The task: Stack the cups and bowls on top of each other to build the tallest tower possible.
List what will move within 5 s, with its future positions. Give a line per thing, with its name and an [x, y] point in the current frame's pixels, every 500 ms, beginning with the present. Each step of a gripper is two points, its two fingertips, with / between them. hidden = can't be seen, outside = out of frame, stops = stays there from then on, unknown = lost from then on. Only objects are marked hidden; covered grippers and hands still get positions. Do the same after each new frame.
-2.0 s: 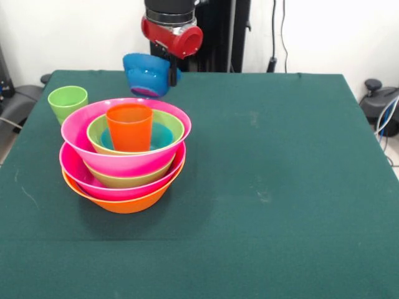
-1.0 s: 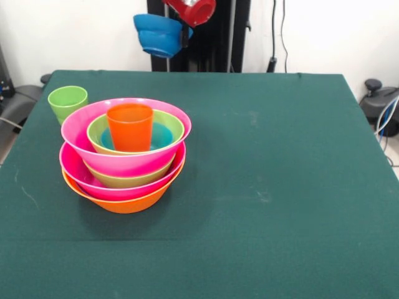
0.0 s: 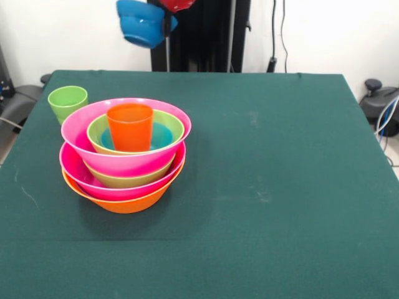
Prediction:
blue bowl: [145, 24] [115, 44] [108, 70] [120, 80] [127, 93] [137, 87] [136, 78] [129, 76] [128, 78] [143, 84] [164, 89]
gripper: [160, 35]/[160, 35] [131, 57]/[131, 57] [132, 87]/[132, 87] [134, 96]/[134, 96] [150, 104]/[150, 104] [158, 93]/[158, 93] [152, 83]/[152, 83] [146, 85]/[146, 85] [150, 87]/[150, 87] [171, 92]/[171, 92] [187, 93]/[187, 93]

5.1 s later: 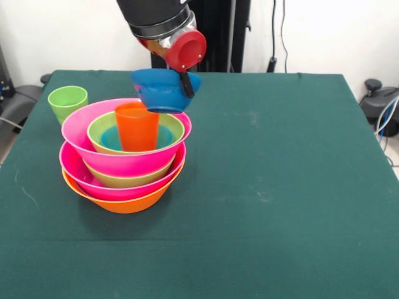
blue bowl: [166, 90] [169, 75] [179, 59] [180, 62] [169, 82] [159, 81] [149, 64] [141, 36] [136, 28] [133, 44] [134, 62]
gripper: [187, 93]/[187, 93] [188, 79]/[188, 79] [198, 58]/[198, 58] [199, 66]/[199, 66] [185, 89]/[185, 89] [176, 87]/[176, 87] [168, 67]/[168, 67] [163, 28]/[163, 28] [159, 24]/[159, 24] [156, 47]/[156, 47] [156, 65]/[156, 65]

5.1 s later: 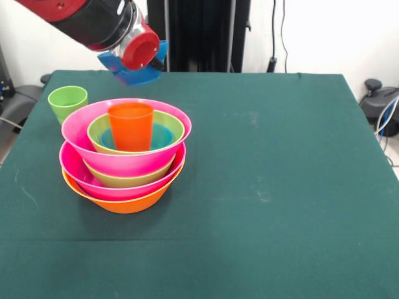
blue bowl: [134, 64] [135, 76] [129, 84] [127, 85] [135, 93] [137, 96] stops
gripper: [156, 64]/[156, 64] [156, 78]/[156, 78] [151, 88]/[151, 88] [148, 89]/[148, 89] [153, 96]/[138, 81] [149, 90]/[134, 75] [142, 71]/[126, 55] [123, 27]/[107, 12] [69, 1]/outside outside outside

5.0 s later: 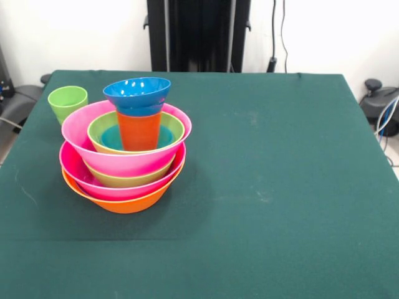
gripper: outside outside [35, 50]/[29, 38] [49, 57]/[43, 45] [60, 66]/[54, 54] [67, 72]/[61, 60] [78, 79]/[72, 67] [82, 81]/[75, 69] [74, 81]/[67, 69] [53, 81]/[47, 69] [43, 85]/[37, 73]

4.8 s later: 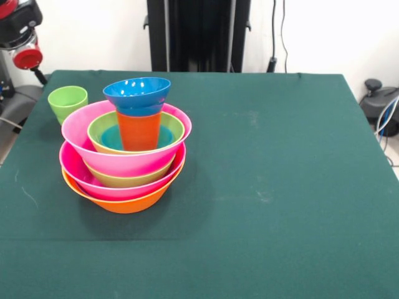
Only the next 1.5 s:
gripper: [43, 82]/[37, 70] [46, 93]/[40, 81] [56, 100]/[50, 88] [61, 95]/[54, 84]

